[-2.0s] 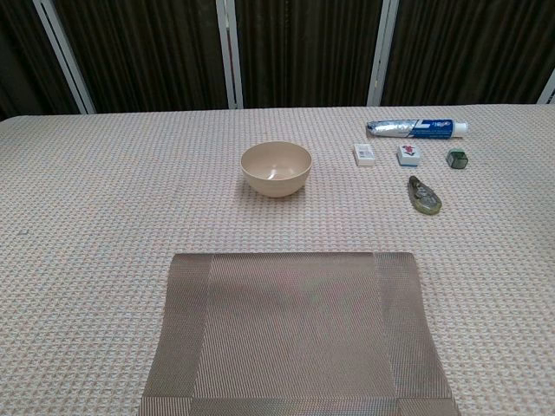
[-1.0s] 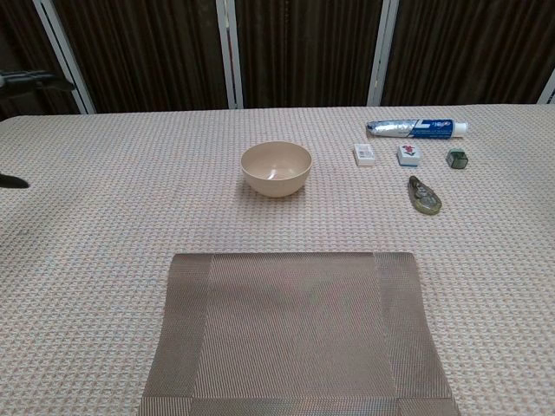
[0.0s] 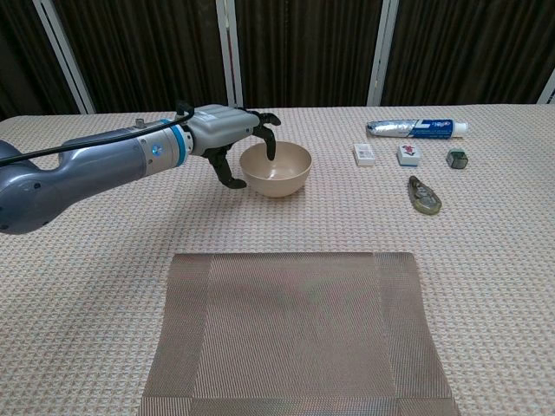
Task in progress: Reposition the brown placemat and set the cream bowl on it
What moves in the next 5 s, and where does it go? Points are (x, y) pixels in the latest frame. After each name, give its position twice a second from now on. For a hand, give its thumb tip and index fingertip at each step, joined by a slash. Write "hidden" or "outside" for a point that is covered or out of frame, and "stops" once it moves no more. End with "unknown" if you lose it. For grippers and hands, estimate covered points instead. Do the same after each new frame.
cream bowl: (277, 169) (261, 156) (173, 145) (55, 161) (35, 181) stops
left robot hand: (245, 185)/(271, 158) (231, 169)/(243, 155) (145, 158)/(150, 149) (24, 177)/(28, 166) (0, 201)/(3, 187) (79, 216)/(127, 150) (123, 333)/(187, 275) (118, 414)/(183, 374) (106, 414)/(166, 414) (117, 414)/(179, 414) (130, 414)/(188, 414)

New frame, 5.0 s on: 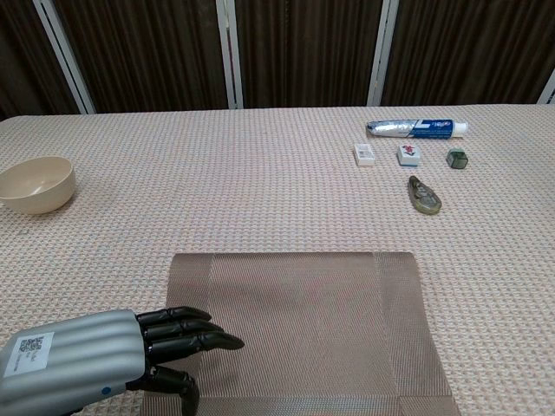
brown placemat: (298, 342) (299, 341) (299, 340) (301, 339) (303, 338) (304, 338) (301, 338) (299, 338) (299, 338) (303, 258) (248, 247)
left robot hand: (130, 414)/(188, 414) (139, 414)/(191, 414) (153, 414)/(200, 403) (171, 404)/(215, 380) (190, 374)/(227, 349) (196, 347)/(225, 324) (192, 327)/(202, 314) (186, 318)/(189, 311) (212, 283)/(213, 276) (219, 120)/(219, 112) (131, 126)/(138, 90)

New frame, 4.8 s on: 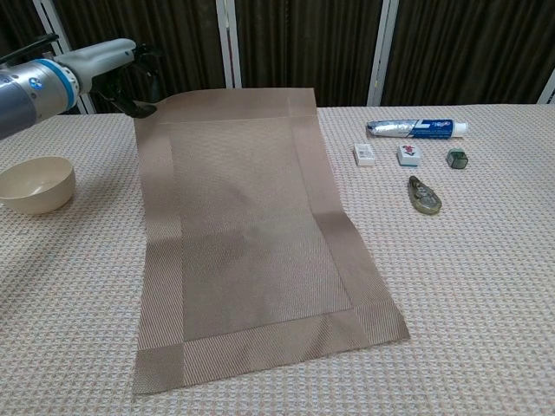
brown placemat: (252, 237) (241, 262) (241, 262) (241, 262) (241, 262) (239, 260) (237, 257) (235, 254) (234, 253) (244, 265) (331, 290)
left robot hand: (154, 109)/(155, 101) (96, 152)/(111, 75) outside outside outside outside outside outside outside outside outside
right robot hand: outside outside (553, 212)/(499, 125) (460, 312)/(370, 211) (401, 316)/(316, 231) (389, 313)/(308, 229) (380, 308)/(303, 226) (380, 296)/(307, 230) (365, 279)/(330, 257) (378, 274)/(365, 270) (488, 270)/(480, 267)

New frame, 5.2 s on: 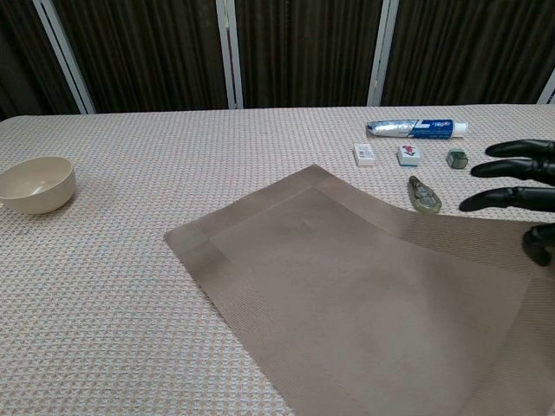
brown placemat: (386, 303) (425, 251) (411, 241) (408, 250) (408, 250) (408, 250) (408, 250) (410, 249) (413, 248) (413, 248) (409, 249)
left robot hand: outside outside outside outside (73, 232)/(140, 147) (171, 268)/(224, 218) (219, 285)/(270, 241) (237, 293)/(287, 253) (254, 288)/(290, 265) (255, 294)/(273, 284) (250, 287)/(257, 284)
right robot hand: (553, 267)/(545, 263) (553, 156)/(549, 150) (506, 128)/(496, 128) outside outside outside outside outside outside outside outside

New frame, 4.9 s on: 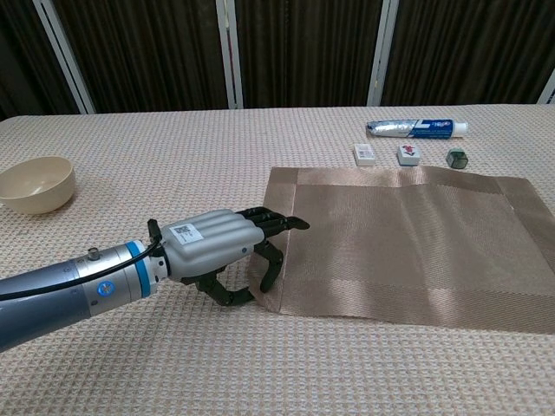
cream bowl: (36, 185) (36, 185) (36, 185) (36, 185) (36, 185) (36, 185) (36, 185) (36, 185) (36, 185) (33, 177) (70, 160)
brown placemat: (412, 249) (395, 251) (350, 270) (322, 289) (298, 297) (288, 302) stops
left robot hand: (258, 293)/(264, 290) (222, 261)/(230, 258) (162, 294)/(171, 290) (120, 346)/(131, 345) (84, 356)/(103, 349) (68, 366)/(109, 338) (17, 342)/(101, 240) (1, 247)/(45, 161) (0, 224)/(24, 184) (1, 207)/(12, 187) (39, 186)/(43, 172)

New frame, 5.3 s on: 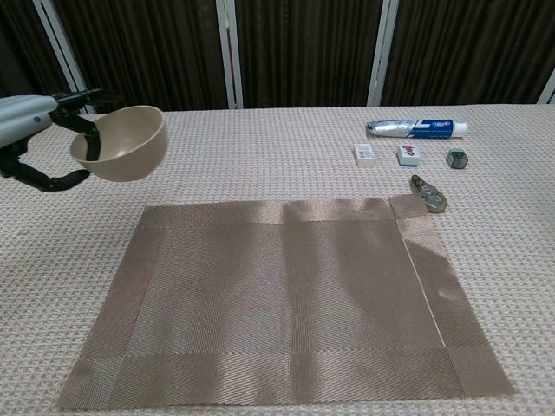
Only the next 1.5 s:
cream bowl: (121, 144) (241, 209) (271, 252) (272, 260)
left robot hand: (88, 172)/(91, 159) (200, 234)/(207, 224) (217, 267)/(235, 238) (174, 245)/(230, 140)

